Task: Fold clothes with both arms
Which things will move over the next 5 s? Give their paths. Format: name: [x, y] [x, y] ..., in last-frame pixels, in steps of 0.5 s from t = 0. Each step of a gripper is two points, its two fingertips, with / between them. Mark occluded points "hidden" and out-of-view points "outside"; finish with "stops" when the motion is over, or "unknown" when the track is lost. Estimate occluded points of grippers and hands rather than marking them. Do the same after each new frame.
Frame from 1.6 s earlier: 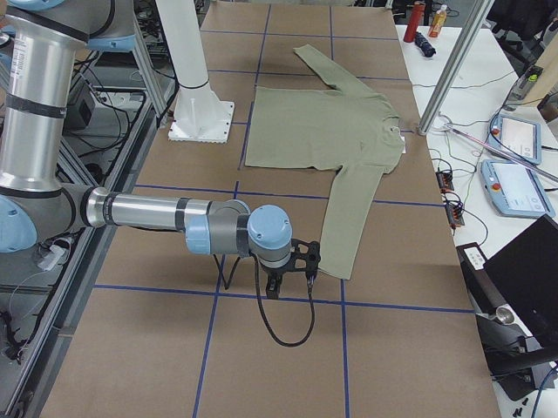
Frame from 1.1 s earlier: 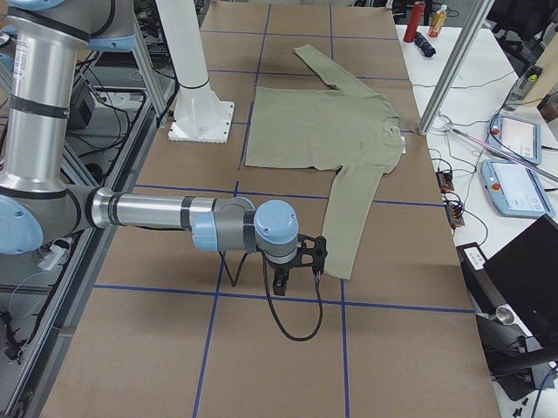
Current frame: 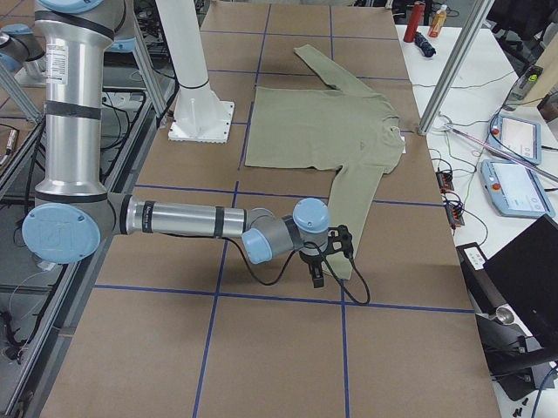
robot's right gripper: [311, 255]/[317, 282] [318, 262]/[325, 288] [323, 262]/[330, 286] [322, 258]/[329, 282] [325, 257]/[332, 280] [332, 254]/[339, 279] [330, 257]/[337, 281] [329, 260]/[335, 282] [331, 266]/[333, 274] [334, 263]/[334, 263] [347, 218]/[347, 218]

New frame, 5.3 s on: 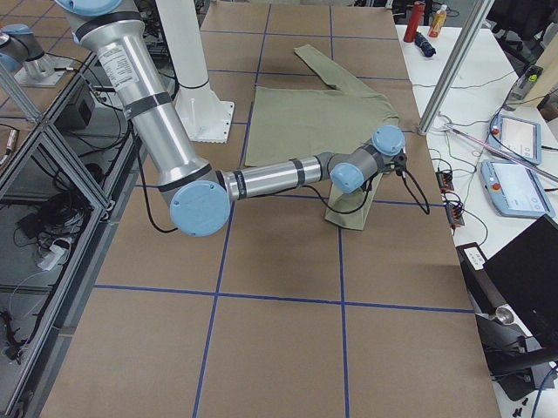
robot's left gripper: outside outside outside outside outside outside [330, 4]/[328, 11] [316, 21]/[318, 27] [306, 36]/[309, 42] [301, 42]/[304, 50] [300, 43]/[303, 51]
robot's right gripper: [357, 181]/[358, 181] [363, 118]/[363, 118] [359, 77]/[359, 78] [344, 67]/[344, 67] [332, 67]/[334, 71] [331, 65]/[336, 79] [341, 75]/[345, 89] [349, 109]/[357, 123] [347, 135]/[356, 152] [345, 140]/[354, 158] [345, 140]/[354, 158]

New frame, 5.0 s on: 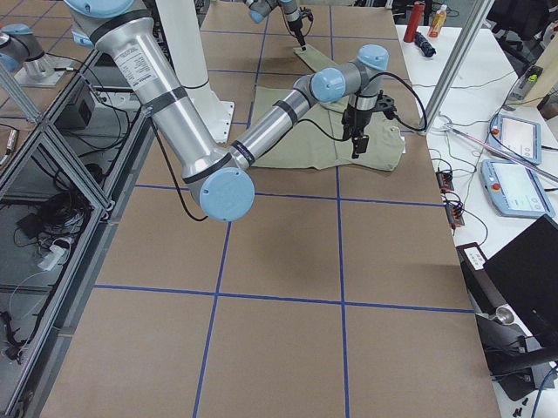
robot's left gripper: [300, 43]/[303, 51] [300, 44]/[303, 51] [301, 48]/[302, 50] [302, 49]/[303, 49] [311, 51]/[311, 51] [329, 54]/[329, 54] [342, 59]/[342, 59] [344, 92]/[344, 92] [338, 119]/[338, 119] [330, 133]/[332, 134] [325, 122]/[333, 129]
robot's right gripper: [345, 140]/[354, 158] [345, 140]/[354, 158] [344, 139]/[353, 157] [345, 139]/[353, 157] [345, 149]/[353, 168] [342, 168]/[350, 189] [337, 187]/[345, 210] [336, 191]/[343, 213] stops

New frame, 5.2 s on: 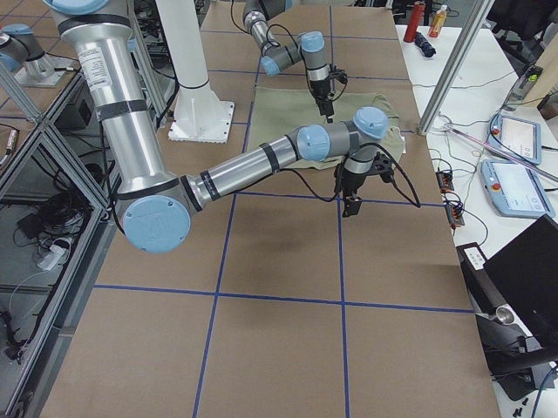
robot's left gripper: [323, 116]/[330, 124] [314, 89]/[316, 98] [304, 68]/[302, 78] [298, 62]/[295, 72] stops
robot's right gripper: [337, 193]/[345, 215] [321, 177]/[327, 198] [298, 166]/[299, 185] [274, 155]/[272, 173] [258, 151]/[255, 167] [253, 148]/[249, 164] [250, 152]/[247, 167] [250, 156]/[247, 171] [250, 160]/[247, 171] [249, 166]/[248, 167] [250, 158]/[250, 158]

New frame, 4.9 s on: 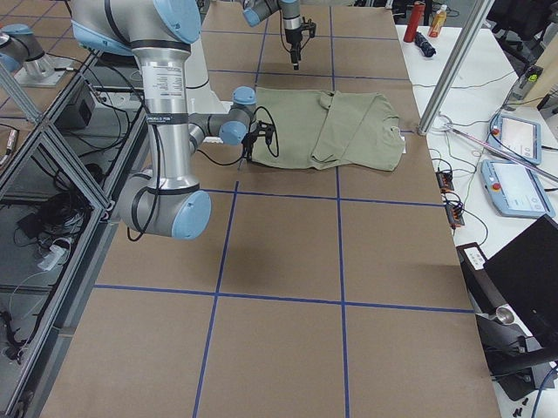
robot's left gripper: [298, 62]/[296, 71] [280, 74]/[280, 82] [265, 81]/[265, 91] [258, 86]/[258, 94] [259, 87]/[259, 93] [259, 88]/[260, 93] [259, 91]/[259, 91] [259, 83]/[259, 84] [247, 70]/[247, 70] [241, 65]/[241, 66] [270, 63]/[270, 63]
robot's right gripper: [249, 160]/[249, 161] [252, 148]/[252, 149] [255, 146]/[255, 146] [256, 146]/[255, 146] [256, 145]/[256, 146] [257, 146]/[257, 146] [258, 146]/[257, 146] [256, 144]/[255, 144] [233, 136]/[232, 136] [234, 136]/[234, 136] [276, 141]/[275, 142]

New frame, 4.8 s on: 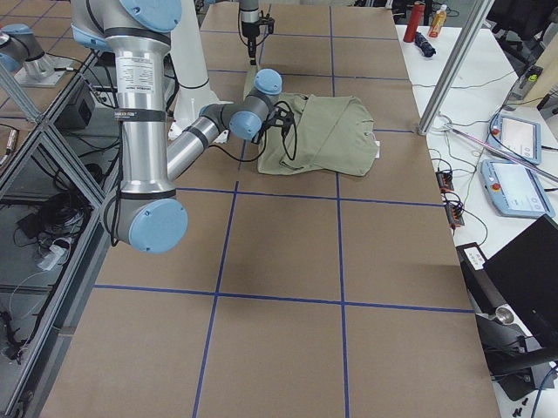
olive green long-sleeve shirt: [314, 131] [320, 131] [327, 132] [332, 132] stops
robot's left gripper: [253, 65]/[253, 65] [286, 63]/[286, 63] [311, 68]/[312, 69] [333, 81]/[333, 81] [341, 84]/[342, 85] [345, 84]/[345, 85] [349, 85]/[349, 85] [350, 86]/[351, 86] [349, 77]/[354, 86] [346, 69]/[352, 79] [344, 68]/[351, 77]
robot's right gripper: [257, 141]/[257, 142] [297, 141]/[297, 141] [332, 147]/[332, 148] [351, 150]/[350, 150] [358, 156]/[358, 157] [363, 158]/[363, 158] [366, 158]/[365, 159] [366, 156]/[365, 161] [357, 146]/[353, 162] [324, 153]/[320, 171] [311, 158]/[308, 174]

